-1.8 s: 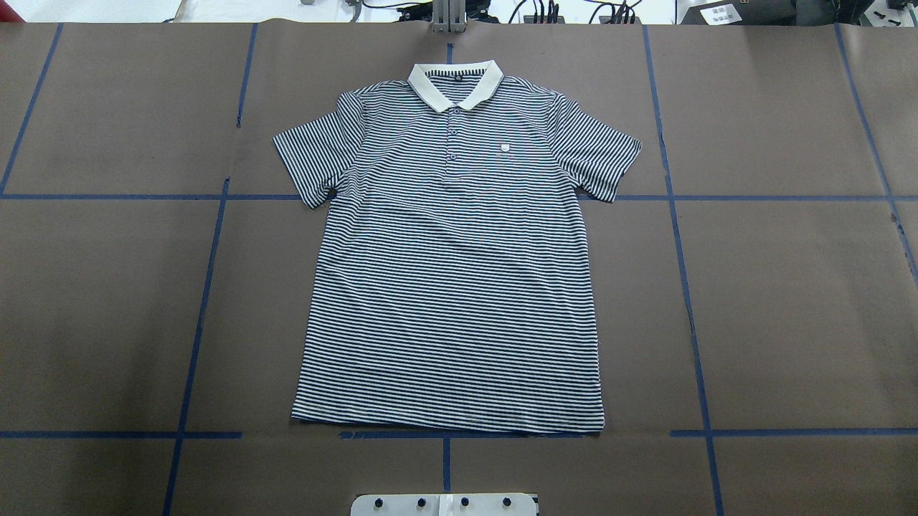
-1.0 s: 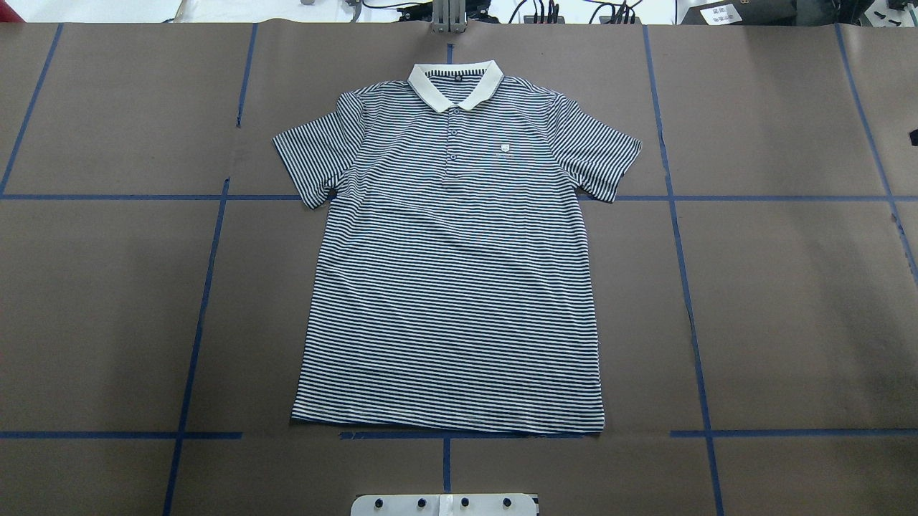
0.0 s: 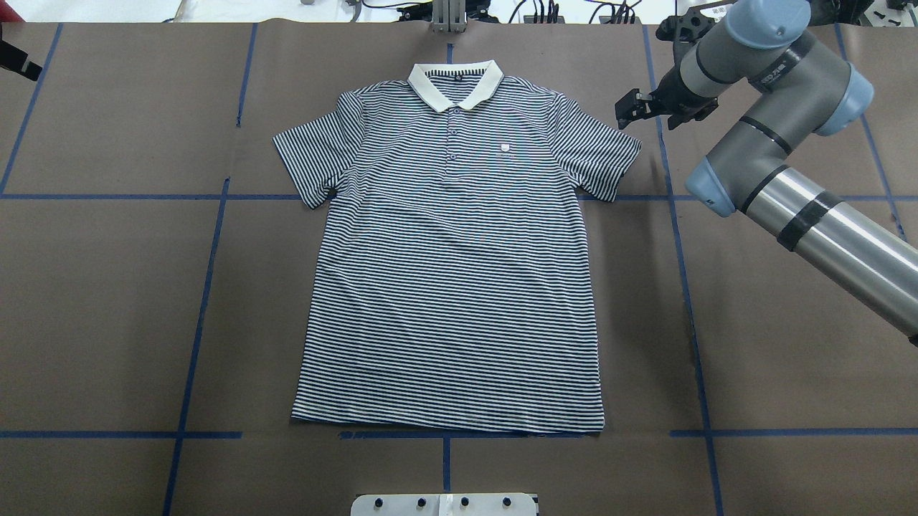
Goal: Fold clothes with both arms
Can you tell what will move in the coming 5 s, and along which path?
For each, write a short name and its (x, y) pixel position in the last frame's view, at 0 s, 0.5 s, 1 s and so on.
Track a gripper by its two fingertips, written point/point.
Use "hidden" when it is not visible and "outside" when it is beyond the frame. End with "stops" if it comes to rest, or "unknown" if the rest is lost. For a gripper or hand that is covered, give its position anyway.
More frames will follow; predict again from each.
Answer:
robot's left gripper: outside/(36, 75) outside/(38, 74) outside/(38, 75) outside/(38, 75) outside/(39, 75) outside/(36, 75) outside/(39, 71) (24, 42)/(78, 59) (171, 100)/(224, 97) (234, 124)/(284, 115) (254, 132)/(302, 126)
robot's right gripper: (621, 130)/(666, 130) (610, 144)/(652, 143) (610, 150)/(648, 148) (622, 147)/(623, 147) (593, 132)/(594, 132) (543, 133)/(544, 133) (505, 125)/(506, 125) (489, 128)/(514, 126) (504, 140)/(557, 140) (562, 159)/(617, 161) (565, 158)/(619, 161)

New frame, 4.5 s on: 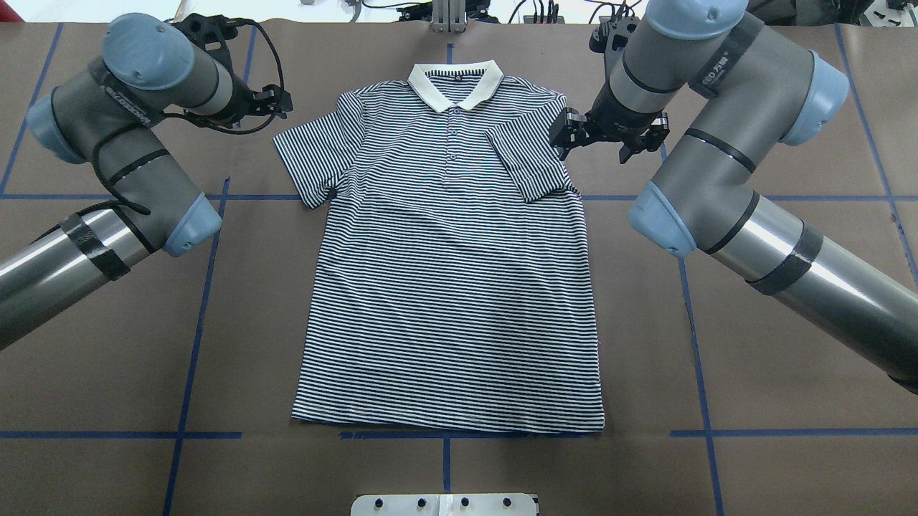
robot's left gripper: (234, 123)/(284, 115) (254, 132)/(301, 126) (261, 137)/(306, 131) (267, 137)/(305, 133) (283, 135)/(298, 134) (305, 130)/(306, 130) (370, 110)/(371, 110) (410, 113)/(411, 113) (405, 116)/(439, 104) (351, 149)/(402, 141) (278, 191)/(334, 188)
robot's right gripper: (562, 159)/(617, 161) (565, 158)/(619, 161) (566, 159)/(620, 162) (566, 159)/(621, 162) (568, 159)/(622, 162) (569, 160)/(623, 163) (571, 160)/(625, 163) (572, 159)/(626, 163) (575, 162)/(629, 165) (585, 209)/(639, 215) (574, 324)/(630, 333)

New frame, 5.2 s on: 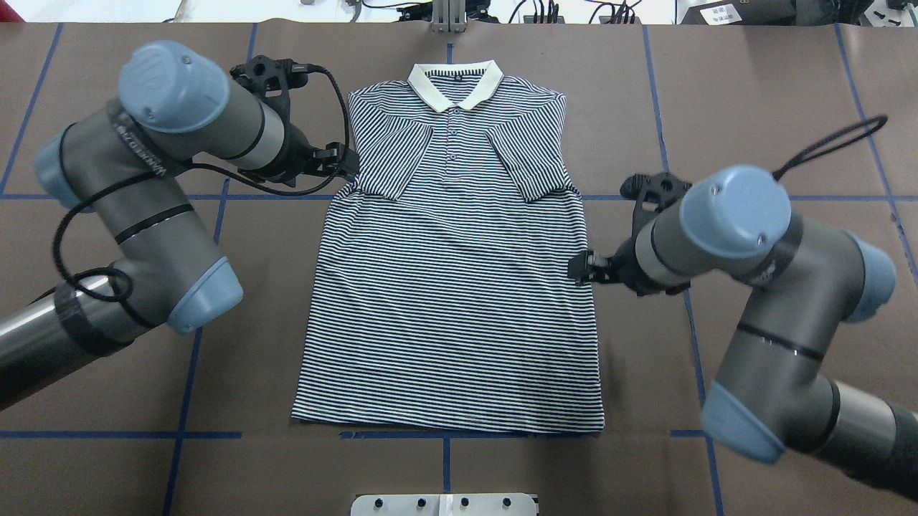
robot's left gripper: (260, 203)/(317, 200) (255, 208)/(312, 205) (257, 208)/(314, 205) (258, 209)/(315, 206) (259, 211)/(316, 208) (267, 224)/(324, 218) (299, 321)/(354, 300) (279, 391)/(333, 366) (275, 420)/(328, 396) (282, 421)/(323, 401) (305, 412)/(306, 412)
robot's right gripper: (562, 378)/(619, 388) (559, 417)/(616, 426) (566, 409)/(622, 419) (570, 404)/(623, 414) (585, 413)/(602, 416) (595, 414)/(596, 414) (589, 408)/(590, 408) (589, 401)/(590, 402) stops

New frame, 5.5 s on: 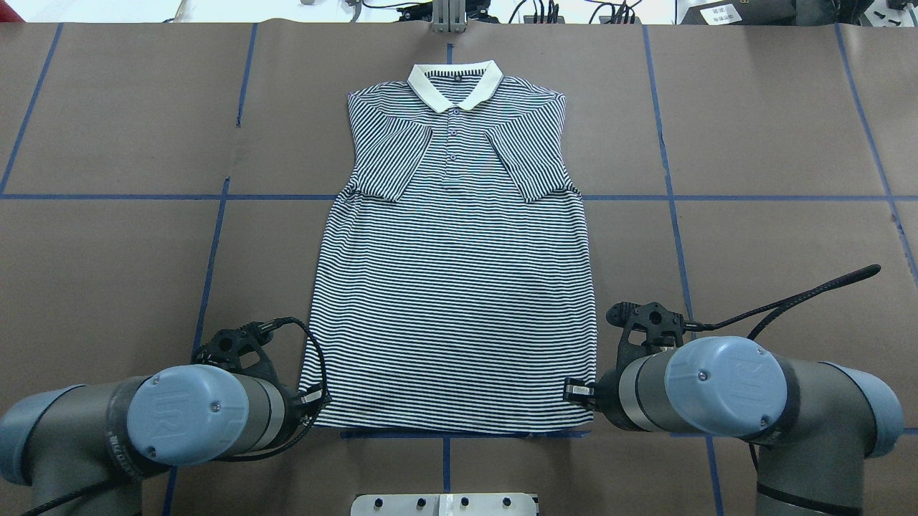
striped polo shirt: (452, 258) (449, 325) (449, 342) (450, 288) (449, 269) (448, 254) (447, 239) stops
robot's left gripper: (302, 417)/(303, 417) (275, 497)/(276, 497) outside (280, 402)/(281, 402) (287, 281)/(288, 281) (298, 213)/(299, 212) (294, 182)/(295, 182) (305, 178)/(306, 178) (307, 173)/(322, 168) (277, 156)/(323, 139) (272, 151)/(323, 132)
robot's right gripper: (588, 406)/(589, 406) (612, 473)/(613, 473) (625, 474)/(626, 474) (607, 354)/(607, 354) (597, 239)/(598, 239) (578, 172)/(578, 172) (572, 150)/(572, 150) (564, 141)/(565, 141) (559, 142)/(569, 142) (550, 155)/(590, 156) (550, 190)/(598, 195)

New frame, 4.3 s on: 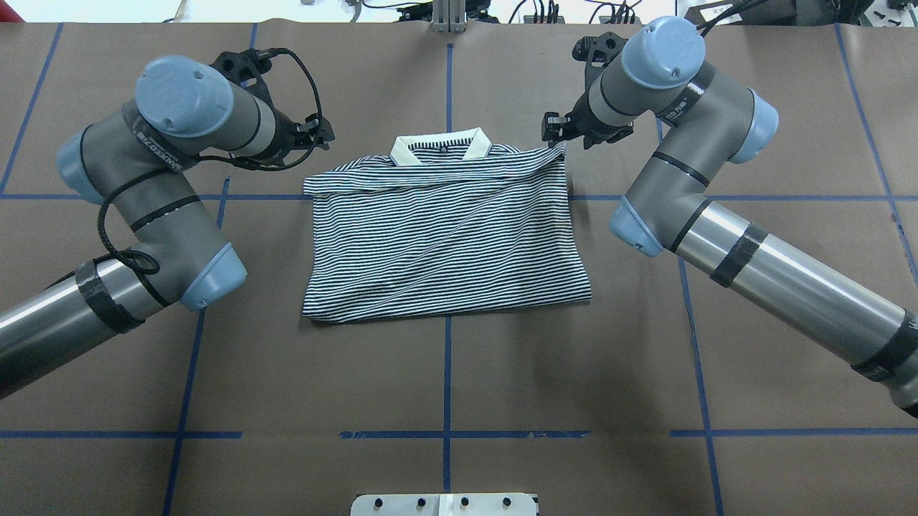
striped polo shirt: (446, 232) (446, 232) (446, 232) (446, 232) (446, 232) (446, 232) (456, 239) (505, 296) (537, 340) (541, 355) (542, 360)
robot's left gripper: (286, 161)/(324, 147) (273, 152)/(323, 133) (271, 149)/(323, 130) (271, 149)/(324, 130) (272, 148)/(325, 129) (273, 148)/(326, 128) (277, 145)/(331, 125) (279, 145)/(332, 124) (286, 153)/(340, 132) (323, 242)/(376, 215) (362, 376)/(410, 342)
robot's right gripper: (552, 148)/(582, 149) (554, 174)/(601, 177) (538, 236)/(586, 247) (542, 260)/(592, 274) (549, 272)/(597, 285) (566, 280)/(580, 284) (588, 295)/(589, 295) (636, 384)/(637, 384) (666, 482)/(668, 482) (613, 424)/(653, 436) (579, 335)/(636, 359)

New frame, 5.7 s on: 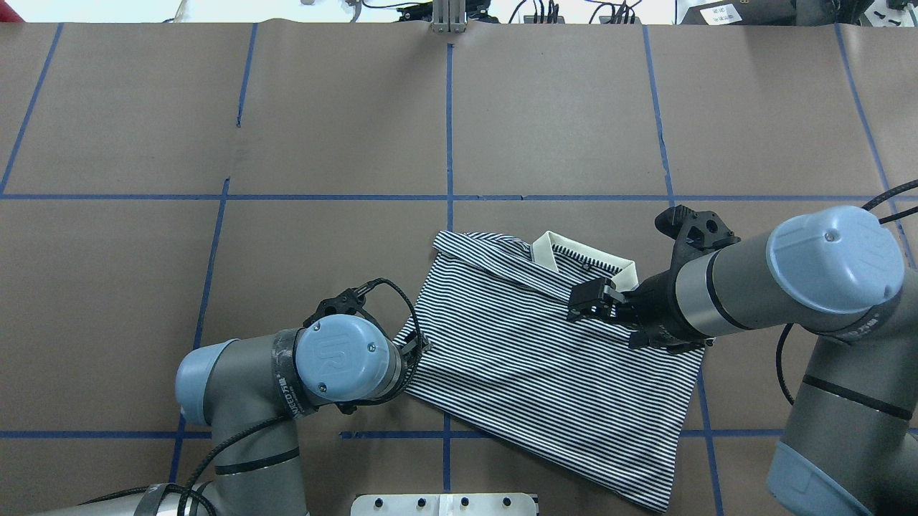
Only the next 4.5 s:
striped polo shirt: (542, 360) (545, 360) (546, 359) (523, 341) (466, 295) (442, 255) (431, 238) stops
robot's left gripper: (372, 386)/(413, 353) (380, 377)/(406, 355) (388, 345)/(389, 344) (362, 276)/(363, 275) (349, 183)/(350, 182) (376, 112)/(377, 111) (369, 97)/(380, 91) (344, 88)/(388, 66) (308, 117)/(358, 97) (293, 145)/(347, 126)
robot's right gripper: (572, 318)/(628, 343) (572, 319)/(628, 343) (572, 318)/(627, 343) (572, 317)/(628, 342) (573, 312)/(629, 337) (575, 305)/(631, 331) (577, 302)/(632, 328) (571, 299)/(626, 323) (527, 306)/(585, 319) (479, 321)/(535, 321)

